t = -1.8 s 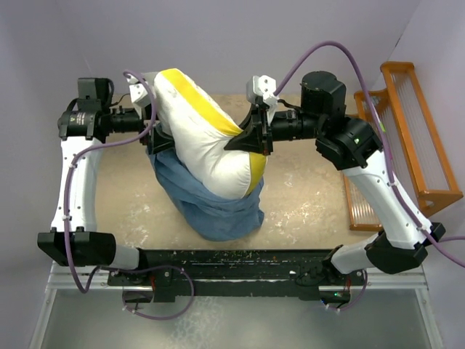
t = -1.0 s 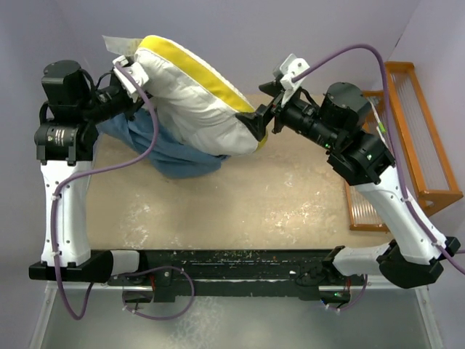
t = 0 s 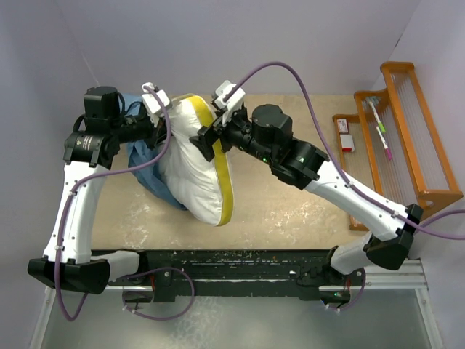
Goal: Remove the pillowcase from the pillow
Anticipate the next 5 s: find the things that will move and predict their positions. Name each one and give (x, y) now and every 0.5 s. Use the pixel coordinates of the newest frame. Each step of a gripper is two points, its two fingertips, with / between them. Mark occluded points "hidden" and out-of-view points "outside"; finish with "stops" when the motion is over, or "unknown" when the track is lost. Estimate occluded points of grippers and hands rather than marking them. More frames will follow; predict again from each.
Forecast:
white pillow with yellow band: (193, 160) (198, 160) (233, 155) (235, 161) (243, 166) (248, 170) (251, 174) (249, 169) (240, 155) (243, 136) (303, 127)
blue pillowcase: (155, 160) (157, 161) (178, 148) (182, 155) (189, 163) (189, 170) (192, 178) (185, 173) (164, 165) (151, 165) (155, 173)
robot's left gripper: (178, 129)/(178, 129) (168, 116)/(183, 139) (129, 104)/(147, 131) (130, 136)/(142, 158) (128, 147)/(137, 170) (114, 138)/(129, 160) (134, 166)/(140, 183) (127, 167)/(127, 167) (93, 157)/(93, 157) (80, 160)/(80, 160) (79, 149)/(79, 149)
robot's right gripper: (191, 137)/(214, 113) (200, 131)/(201, 130) (239, 132)/(240, 129) (238, 144)/(239, 141) (242, 144)/(243, 141) (245, 145)/(246, 142) (245, 148)/(246, 145) (255, 137)/(256, 134) (280, 112)/(283, 109) (318, 97)/(321, 95) (372, 83)/(376, 81)

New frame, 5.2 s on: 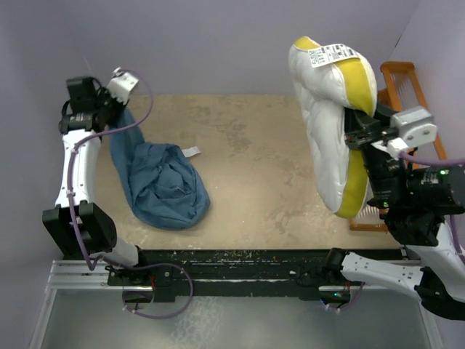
white pillow with yellow band: (333, 124) (291, 144) (284, 141) (267, 149) (271, 148) (272, 150) (266, 159) stops
blue pillowcase: (157, 177) (188, 153) (193, 163) stops
robot's left gripper: (118, 111)/(118, 111) (143, 82)/(166, 102) (108, 119)/(133, 136) (114, 146)/(139, 159) (114, 147)/(140, 157) (140, 172)/(162, 179) (141, 168)/(163, 176) (135, 167)/(158, 172) (128, 168)/(153, 171) (134, 184)/(158, 188) (137, 187)/(160, 191)
robot's right gripper: (344, 84)/(349, 83) (311, 107)/(314, 105) (301, 93)/(305, 91) (245, 126)/(247, 124) (225, 198)/(240, 176) (256, 177)/(281, 167) (233, 185)/(251, 173) (281, 160)/(308, 160) (313, 174)/(341, 182) (328, 174)/(353, 188) (319, 182)/(345, 190)

